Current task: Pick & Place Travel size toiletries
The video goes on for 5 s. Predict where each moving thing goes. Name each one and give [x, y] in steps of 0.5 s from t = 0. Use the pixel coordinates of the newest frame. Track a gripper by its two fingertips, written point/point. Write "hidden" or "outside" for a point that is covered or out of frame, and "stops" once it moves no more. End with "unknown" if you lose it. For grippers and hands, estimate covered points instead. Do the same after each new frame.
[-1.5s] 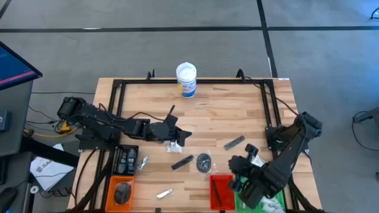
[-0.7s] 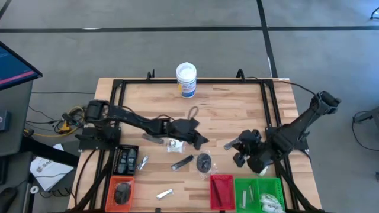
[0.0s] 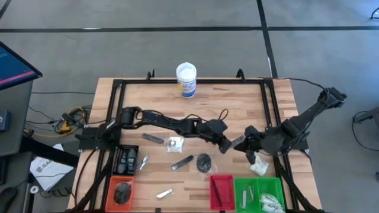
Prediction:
wrapped dark comb: [234, 143] [234, 143] [234, 143] [234, 144] [231, 144] [221, 139] [212, 137] [203, 135] [199, 134] stops
robot's left gripper: [231, 143]/[231, 143] [227, 146]/[227, 146] [226, 143]/[226, 143] [226, 144]/[226, 144] [222, 148]/[222, 148] [208, 140]/[208, 140] [198, 137]/[198, 137] [187, 132]/[187, 132] [181, 131]/[181, 131] [186, 146]/[186, 146] [188, 144]/[188, 144]
robot's right gripper: [234, 148]/[234, 148] [240, 146]/[240, 146] [240, 144]/[240, 144] [240, 141]/[240, 141] [240, 141]/[240, 141] [240, 142]/[240, 142] [238, 143]/[238, 143] [225, 137]/[225, 137] [210, 134]/[210, 134] [209, 139]/[209, 139] [209, 135]/[209, 135]

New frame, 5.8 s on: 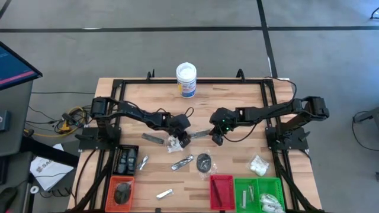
robot's left gripper: [188, 137]/[188, 137] [187, 133]/[187, 133] [191, 136]/[191, 136] [191, 136]/[191, 136] [189, 137]/[189, 137] [188, 135]/[188, 135] [193, 134]/[193, 134] [191, 134]/[191, 134] [192, 136]/[192, 136] [195, 135]/[195, 135] [201, 139]/[201, 139]
robot's right gripper: [209, 134]/[209, 134] [209, 134]/[209, 134] [200, 130]/[200, 130] [206, 133]/[206, 133] [207, 137]/[209, 132] [207, 138]/[210, 131] [208, 137]/[211, 132] stops

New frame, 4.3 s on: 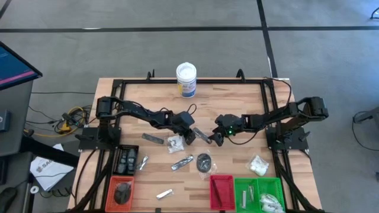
robot's left gripper: [195, 135]/[195, 135] [198, 137]/[198, 137] [205, 140]/[205, 140] [205, 135]/[205, 135] [209, 132]/[209, 132] [193, 129]/[193, 129] [194, 128]/[194, 128] stops

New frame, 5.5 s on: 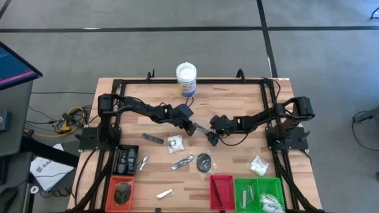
wrapped dark comb: [203, 130] [203, 130] [203, 130] [204, 130] [210, 124] [216, 131] [219, 155] [221, 179] [220, 188] [221, 190] [221, 191]
robot's left gripper: [194, 127]/[194, 127] [194, 129]/[194, 129] [194, 129]/[194, 129] [196, 121]/[196, 121] [196, 104]/[196, 104] [197, 109]/[197, 109] [197, 126]/[197, 126] [195, 134]/[195, 134] [193, 157]/[193, 157] [187, 167]/[187, 167] [188, 165]/[188, 165]
robot's right gripper: [205, 134]/[210, 128] [205, 136]/[209, 129] [207, 135]/[209, 133] [209, 134]/[209, 134] [214, 130]/[215, 130] [221, 138]/[221, 138] [226, 170]/[226, 170] [228, 186]/[228, 186] [223, 196]/[223, 196] stops

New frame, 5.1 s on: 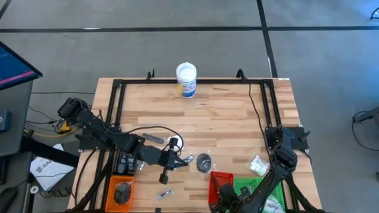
robot's left gripper: [188, 165]/[188, 165] [188, 164]/[188, 164] [188, 163]/[188, 163] [191, 159]/[191, 159] [191, 156]/[191, 156] [185, 156]/[185, 156] [185, 153]/[185, 153] [187, 143]/[187, 143] [187, 136]/[187, 136] [169, 142]/[169, 142] [162, 139]/[162, 139]
robot's right gripper: [223, 194]/[223, 194] [223, 198]/[225, 197] [218, 200]/[221, 198] [209, 191]/[212, 188] [202, 184]/[203, 182] [204, 170]/[204, 170] [206, 160]/[206, 160] [207, 150]/[207, 150] [208, 142]/[208, 142] [207, 137]/[207, 137] [204, 133]/[204, 133]

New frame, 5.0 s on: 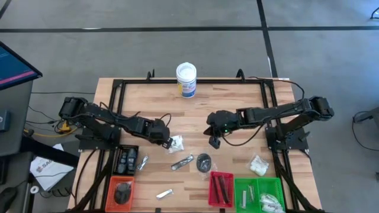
clear packet of white cotton: [175, 144] [175, 144] [178, 149] [179, 149] [182, 145] [185, 143] stops
robot's left gripper: [162, 139]/[162, 139] [166, 131]/[166, 131] [165, 150]/[165, 150] [174, 155]/[174, 155] [184, 149]/[184, 149] [187, 148]/[187, 148] [179, 154]/[179, 154] [183, 157]/[183, 157] [182, 155]/[183, 160] [176, 151]/[177, 157] [178, 149]/[179, 156]
robot's right gripper: [204, 133]/[204, 133] [204, 137]/[204, 137] [204, 142]/[204, 142] stops

